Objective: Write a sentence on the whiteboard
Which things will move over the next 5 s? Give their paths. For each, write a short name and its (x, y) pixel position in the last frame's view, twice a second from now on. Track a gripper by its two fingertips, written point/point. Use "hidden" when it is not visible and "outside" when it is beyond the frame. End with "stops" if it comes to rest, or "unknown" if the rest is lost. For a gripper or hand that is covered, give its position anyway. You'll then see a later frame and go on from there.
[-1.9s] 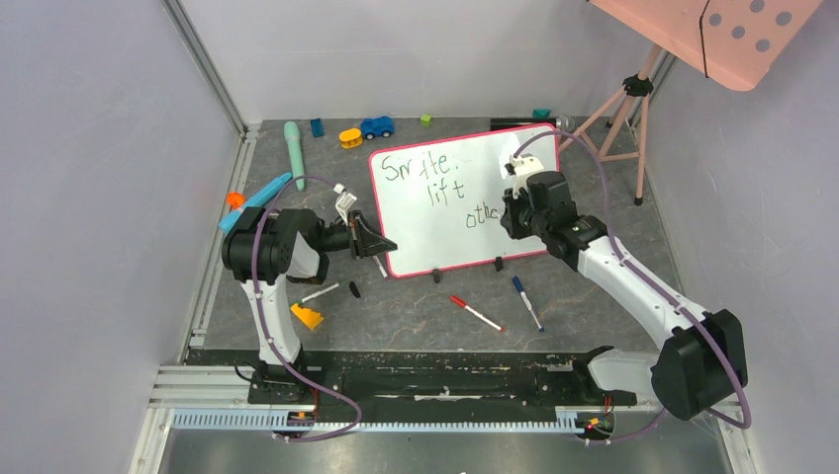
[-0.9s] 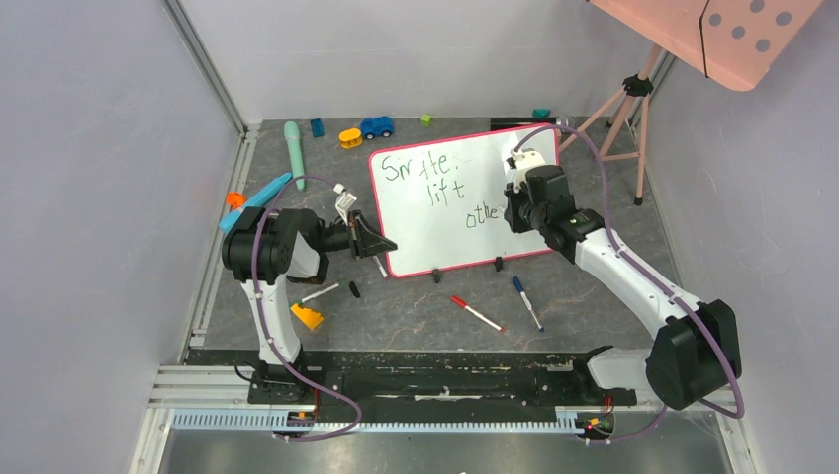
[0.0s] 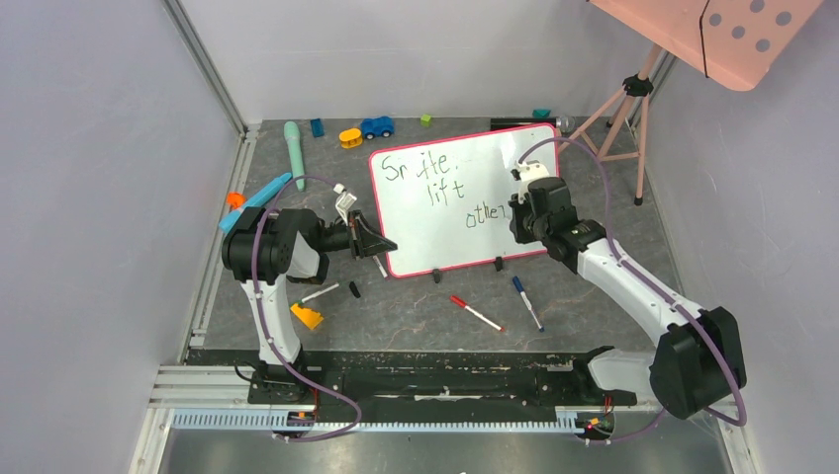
robot's right gripper: (514, 225)/(516, 224) (513, 215)/(515, 215) (517, 211)/(518, 210) (522, 203)/(524, 202) (523, 215)/(525, 214) stops

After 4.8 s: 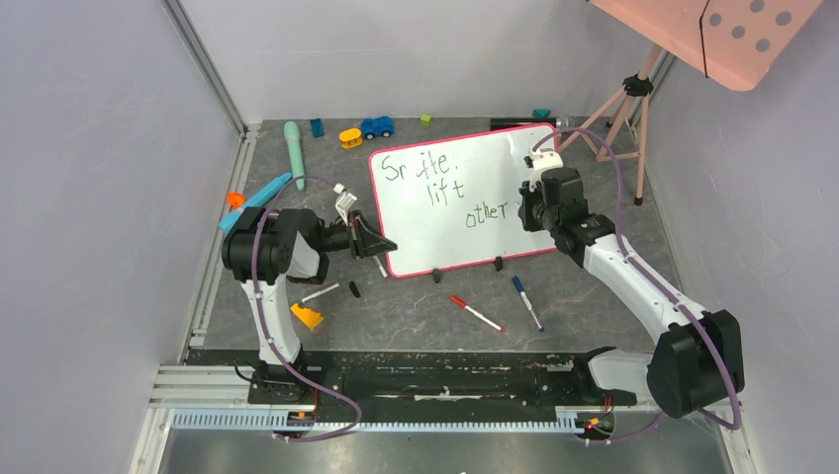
robot's left gripper: (397, 245)/(397, 245) (397, 245)/(397, 245) (397, 245)/(397, 245) (397, 245)/(397, 245) (397, 245)/(397, 245) (397, 245)/(397, 245) (397, 244)/(397, 246) (397, 241)/(398, 253) (397, 240)/(399, 256) (396, 246)/(399, 263) (376, 237)/(391, 251)

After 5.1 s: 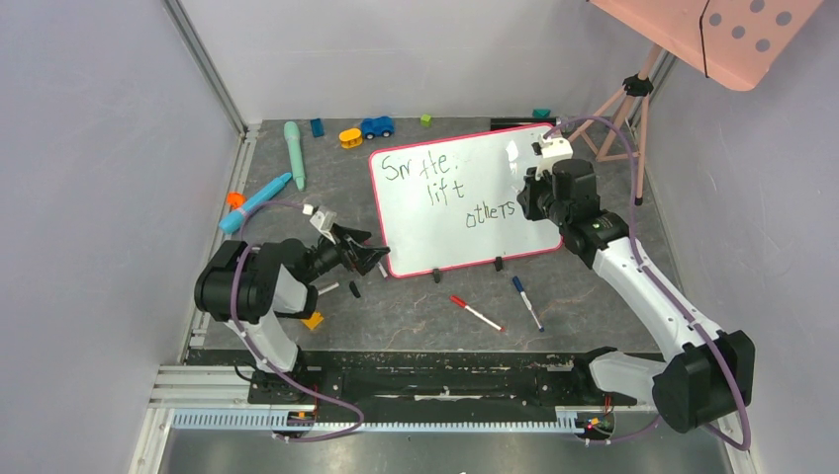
black marker with white barrel: (532, 202) (532, 199) (527, 205) (526, 211) (530, 218) (530, 223) (530, 224) (528, 226) (526, 228) (517, 228) (497, 237)
robot's left gripper: (371, 233)/(388, 247) (349, 219)/(372, 231) (322, 204)/(351, 199) (295, 251)/(325, 232) (324, 273)/(341, 252) (337, 288)/(352, 274) (342, 294)/(357, 281) (350, 289)/(356, 284) (347, 288)/(351, 285) (344, 283)/(347, 280) (342, 273)/(345, 270)
robot's right gripper: (522, 196)/(524, 195) (521, 192)/(523, 192) (515, 194)/(516, 193) (518, 207)/(519, 207) (520, 214)/(521, 214) (521, 216)/(523, 216) (521, 217)/(523, 217) (520, 217)/(522, 217) (518, 222)/(520, 221) (511, 221)/(512, 221) (495, 229)/(496, 229)

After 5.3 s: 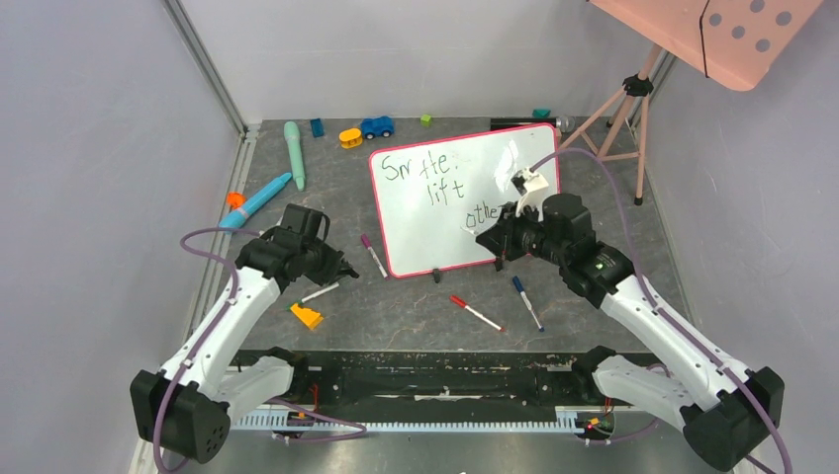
black marker with white barrel: (486, 242) (467, 247) (450, 250) (433, 252) (419, 252) (414, 254) (412, 255) (406, 254) (393, 250) (398, 252) (451, 285)
black marker cap: (353, 274) (365, 257) (373, 246) (379, 240) (380, 245) (379, 248) (379, 248) (376, 248) (369, 245) (377, 251) (431, 280)
robot's left gripper: (346, 271)/(348, 267) (357, 256)/(358, 252) (368, 240)/(368, 236) (372, 240)/(372, 235) (374, 249)/(375, 245) (374, 249)/(374, 245) (374, 249)/(374, 245) (375, 251)/(375, 247) (368, 246)/(368, 242) (382, 252)/(383, 249) (359, 268)/(373, 237)
robot's right gripper: (479, 237)/(480, 236) (459, 245)/(460, 244) (445, 249)/(446, 248) (423, 250)/(425, 249) (412, 249)/(413, 248) (407, 253)/(408, 252) (406, 255)/(407, 254) (404, 255)/(405, 254) (382, 249)/(384, 248) (386, 253)/(388, 252) (456, 296)/(457, 295)

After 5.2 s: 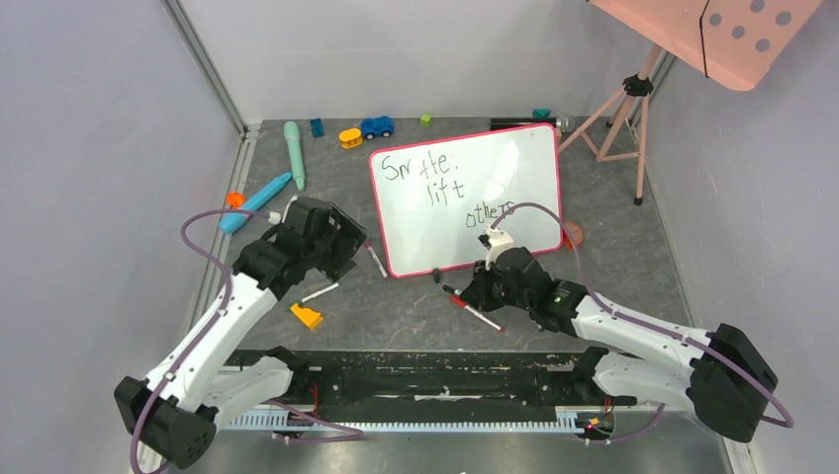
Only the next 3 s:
black marker cap: (448, 289) (459, 280) (465, 271) stops
robot's left gripper: (354, 261)/(373, 235) (337, 258)/(368, 242) (320, 251)/(355, 241) (283, 252)/(319, 240) (288, 253)/(323, 245) (289, 228)/(323, 222) (296, 226)/(330, 223)
robot's right gripper: (462, 295)/(463, 295) (457, 289)/(484, 283) (490, 275)/(525, 270) (567, 259)/(602, 273) (582, 242)/(621, 254) (571, 222)/(611, 228) (563, 227)/(603, 230)

